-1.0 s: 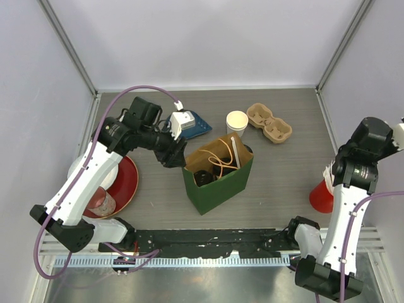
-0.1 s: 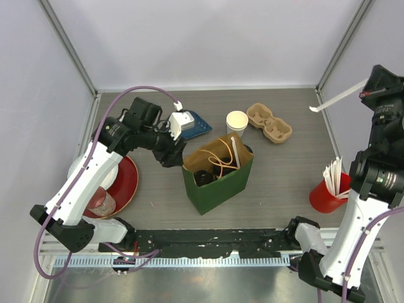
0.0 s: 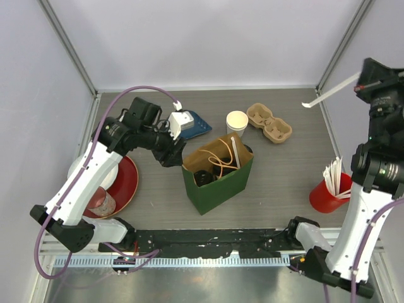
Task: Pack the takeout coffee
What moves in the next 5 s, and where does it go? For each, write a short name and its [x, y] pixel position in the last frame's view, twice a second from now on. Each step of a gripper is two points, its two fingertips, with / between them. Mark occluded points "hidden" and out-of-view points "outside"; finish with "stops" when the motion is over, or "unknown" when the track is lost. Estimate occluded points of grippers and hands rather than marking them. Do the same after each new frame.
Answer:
white wrapped straw: [333, 90] [268, 96] [247, 110] [249, 112] [246, 124] [242, 137] [239, 148] [238, 152] stops
robot's left gripper: [176, 153]/[182, 163] [172, 150]/[179, 159] [171, 149]/[178, 158] [171, 149]/[178, 158] [171, 149]/[178, 158] [171, 150]/[178, 159] [171, 150]/[178, 159] [171, 149]/[178, 159] [141, 133]/[158, 143] [115, 146]/[137, 145] [115, 142]/[136, 141]
robot's right gripper: [367, 59]/[367, 59] [273, 57]/[273, 57] [243, 83]/[244, 83] [245, 88]/[245, 88] [249, 84]/[249, 84] [237, 112]/[237, 112] [231, 131]/[231, 131] [227, 133]/[241, 124] [264, 96]/[289, 97] [282, 116]/[304, 122] [280, 129]/[301, 134]

